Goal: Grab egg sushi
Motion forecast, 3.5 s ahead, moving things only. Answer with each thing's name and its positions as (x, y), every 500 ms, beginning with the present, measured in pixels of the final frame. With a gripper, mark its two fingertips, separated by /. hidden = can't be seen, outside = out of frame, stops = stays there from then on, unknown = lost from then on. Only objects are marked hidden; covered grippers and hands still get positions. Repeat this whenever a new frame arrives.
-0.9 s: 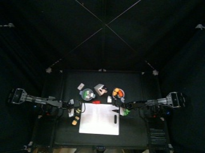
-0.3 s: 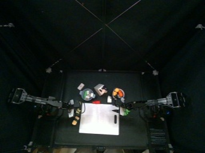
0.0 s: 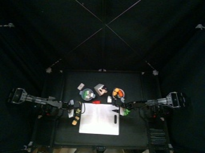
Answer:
robot's left gripper: (81, 108)/(80, 116) (80, 110)/(79, 117) (77, 113)/(77, 120) (76, 116)/(78, 122) (73, 115)/(77, 120) (75, 118)/(79, 123) (74, 120)/(78, 125) (74, 120)/(78, 125)

